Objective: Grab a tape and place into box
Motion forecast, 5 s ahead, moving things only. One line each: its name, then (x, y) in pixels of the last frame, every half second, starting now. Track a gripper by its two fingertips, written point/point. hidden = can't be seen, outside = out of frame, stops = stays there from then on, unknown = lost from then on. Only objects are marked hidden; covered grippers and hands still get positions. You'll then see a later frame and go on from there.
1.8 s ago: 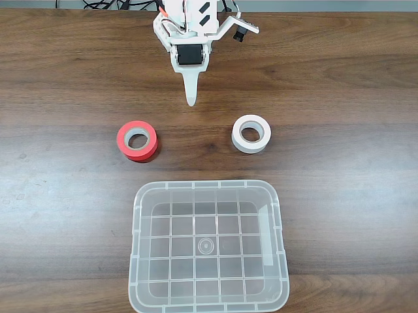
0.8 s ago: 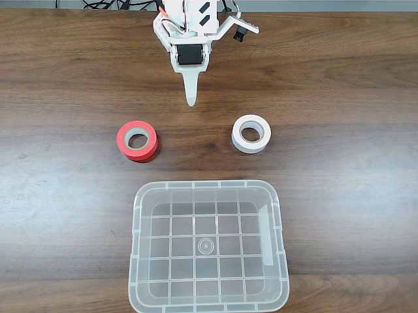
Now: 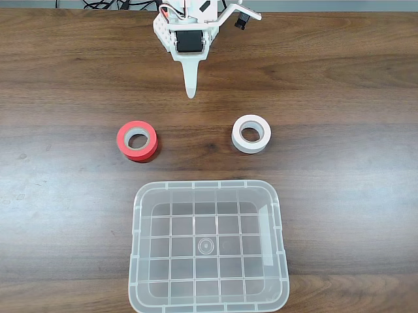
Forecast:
white tape roll: (251, 134) (251, 134) (251, 134) (251, 134) (251, 134) (251, 134) (251, 134) (250, 129) (236, 114) (220, 158) (205, 199)
gripper: (191, 98)/(191, 98) (209, 90)/(209, 90) (218, 85)/(218, 85) (225, 97)/(225, 97) (233, 112)/(237, 115) (237, 119)/(250, 131) (237, 119)/(244, 125) (237, 119)/(240, 122) (223, 103)/(226, 106) (219, 106)/(221, 108) (192, 194)/(193, 198)

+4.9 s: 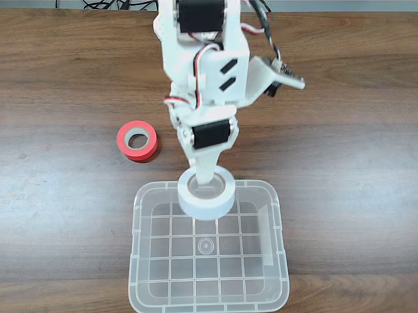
white tape roll: (206, 192) (198, 225) (185, 241) (178, 242) stops
gripper: (199, 176)/(201, 179) (188, 224)/(189, 228) (188, 224)/(193, 239) (188, 218)/(193, 233) (198, 156)/(199, 158) (192, 69)/(192, 70) (193, 86)/(193, 86) (194, 102)/(194, 102) (187, 104)/(187, 104) stops

